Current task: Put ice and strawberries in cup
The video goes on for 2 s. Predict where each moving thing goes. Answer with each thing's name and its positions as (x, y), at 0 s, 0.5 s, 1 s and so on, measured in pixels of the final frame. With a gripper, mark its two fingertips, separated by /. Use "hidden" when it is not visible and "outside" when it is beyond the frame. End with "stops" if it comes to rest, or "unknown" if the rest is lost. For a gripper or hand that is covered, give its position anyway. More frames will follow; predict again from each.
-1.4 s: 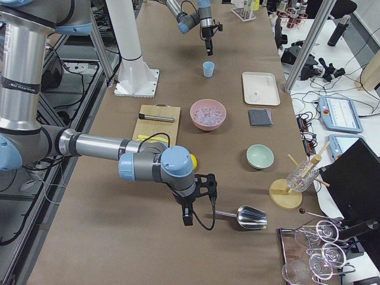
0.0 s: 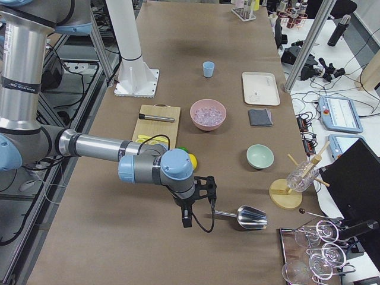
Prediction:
robot's left gripper: outside/(220, 4) outside outside stops
robot's right gripper: (188, 199)/(189, 222) (188, 200)/(189, 223) (185, 203)/(186, 226) stops

